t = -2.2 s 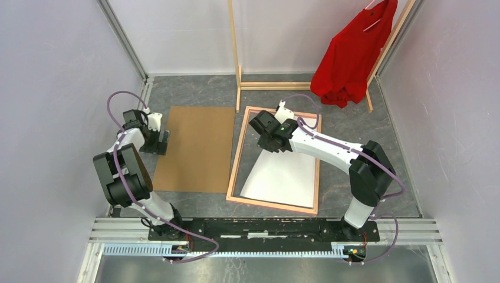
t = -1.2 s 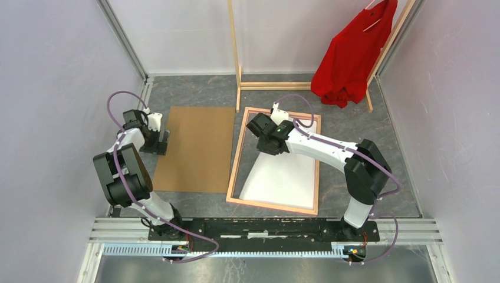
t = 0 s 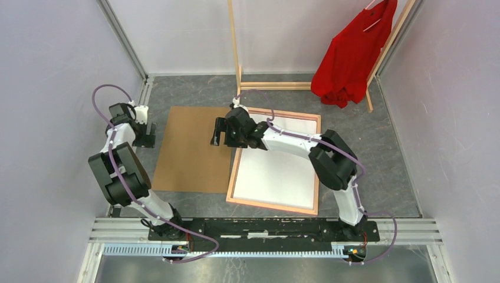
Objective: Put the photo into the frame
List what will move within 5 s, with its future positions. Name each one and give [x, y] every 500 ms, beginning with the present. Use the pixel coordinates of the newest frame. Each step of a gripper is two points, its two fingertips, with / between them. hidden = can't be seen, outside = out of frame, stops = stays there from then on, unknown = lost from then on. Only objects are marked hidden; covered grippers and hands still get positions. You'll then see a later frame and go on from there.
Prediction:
brown backing board: [196, 149] [196, 149] [196, 149] [196, 149] [193, 149] [192, 148] [201, 153] [209, 157] stops
robot's left gripper: [130, 144]/[151, 146] [132, 148]/[153, 149] [137, 144]/[157, 145] [143, 140]/[163, 142] [141, 139]/[161, 143] [150, 137]/[170, 143] [171, 134]/[189, 143] [185, 138]/[201, 148] [189, 142]/[205, 152] [188, 142]/[204, 152] [149, 128]/[169, 133]
robot's right gripper: [213, 141]/[232, 143] [219, 143]/[238, 146] [217, 143]/[236, 146] [215, 140]/[232, 147] [213, 141]/[227, 149] [205, 132]/[215, 140] [224, 145]/[234, 154] [234, 152]/[244, 161] [236, 150]/[243, 157] [236, 141]/[244, 148] [242, 147]/[252, 153]

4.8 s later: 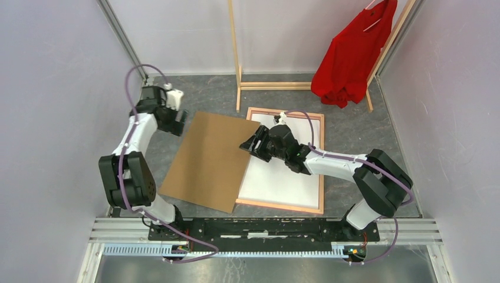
brown backing board: [212, 159] [212, 159] [212, 159] [212, 159] [213, 158] [216, 152] [225, 127] [229, 111] [217, 116] [206, 122] [210, 127]
robot's left gripper: [163, 125]/[182, 132] [156, 148]/[175, 153] [158, 146]/[177, 151] [160, 145]/[178, 151] [160, 145]/[179, 151] [167, 149]/[185, 156] [174, 114]/[189, 136] [184, 137]/[192, 163] [185, 131]/[190, 151] [186, 135]/[186, 135] [185, 132]/[185, 132]
robot's right gripper: [241, 146]/[251, 152] [243, 150]/[254, 156] [244, 156]/[255, 161] [239, 157]/[249, 162] [237, 157]/[245, 162] [231, 153]/[232, 154] [240, 125]/[240, 125] [246, 110]/[246, 110] [234, 118]/[234, 118] [230, 116]/[237, 127] [263, 131]/[276, 118]

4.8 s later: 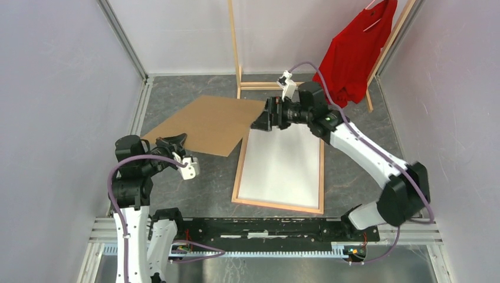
brown backing board: [208, 124] [214, 133] [215, 143] [213, 137] [211, 118] [234, 113] [265, 130] [281, 147] [284, 158] stops
robot's left gripper: [186, 134]/[186, 134] [188, 136]/[188, 136] [189, 146]/[189, 146] [189, 145]/[189, 145] [176, 96]/[190, 123] [149, 77]/[174, 92] [165, 110]/[184, 123] [193, 127]/[208, 142] [205, 132]/[217, 147] [207, 135]/[219, 151] [209, 136]/[219, 152]
robot's right gripper: [251, 126]/[264, 123] [271, 144]/[278, 121] [253, 150]/[254, 132] [245, 143]/[245, 142] [243, 127]/[243, 127] [258, 109]/[258, 109] [292, 120]/[292, 120] [312, 134]/[312, 134] [314, 143]/[314, 143] [314, 139]/[314, 139] [313, 138]/[313, 138]

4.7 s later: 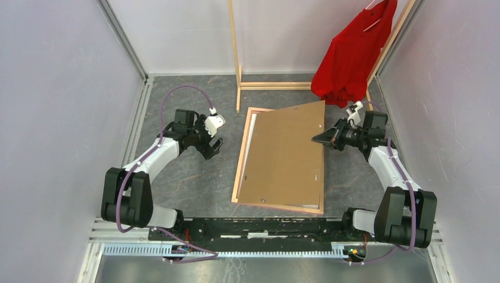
wooden picture frame: [282, 158] [282, 158] [282, 158] [282, 158] [282, 158] [282, 158] [282, 158] [280, 159] [273, 163] [269, 168] [269, 168]
brown backing board: [285, 156] [284, 153] [284, 152] [284, 152] [283, 151] [283, 151] [283, 151] [280, 153] [273, 161] [269, 168] [269, 168]
robot's left gripper: [208, 135]/[219, 151] [210, 136]/[220, 152] [210, 140]/[220, 156] [213, 141]/[223, 157] [217, 143]/[225, 160] [217, 145]/[226, 162] [219, 146]/[227, 163] [221, 152]/[228, 168] [220, 154]/[227, 171] [213, 147]/[221, 164] [207, 138]/[217, 155]
robot's right gripper: [313, 139]/[313, 139] [312, 137]/[312, 137] [312, 135]/[312, 135] [312, 136]/[312, 136] [311, 135]/[311, 135] [311, 135]/[311, 135] [311, 133]/[311, 133] [308, 139]/[308, 139] [300, 148]/[300, 148] [293, 154]/[305, 158] [298, 143]/[316, 145]

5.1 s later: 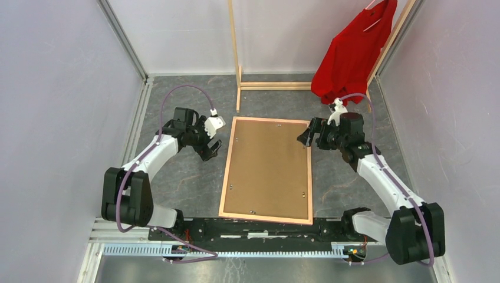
robot's left gripper: [207, 138]/[217, 154] [216, 155]/[223, 164] [221, 160]/[226, 165] stops
robot's right gripper: [298, 139]/[314, 141] [260, 173]/[270, 170] [232, 184]/[239, 179] [229, 193]/[235, 188] [226, 192]/[231, 188] [226, 191]/[230, 187] [226, 188]/[228, 186] [230, 182]/[236, 175] [239, 190]/[245, 181] [233, 188]/[238, 179] [230, 187]/[234, 179]

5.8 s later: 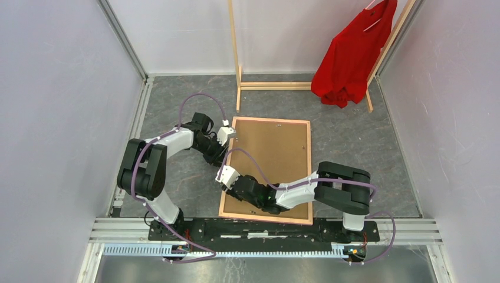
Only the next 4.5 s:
robot's left gripper: [223, 164]/[225, 166] [224, 164]/[226, 167] [224, 158]/[226, 161] [226, 146]/[229, 150] [229, 147]/[230, 149] stops
robot's right gripper: [229, 185]/[233, 179] [230, 183]/[232, 180] [232, 171]/[237, 165] [250, 145]/[256, 141] [244, 136]/[246, 134] [243, 136]/[243, 136] [240, 134]/[240, 134] stops

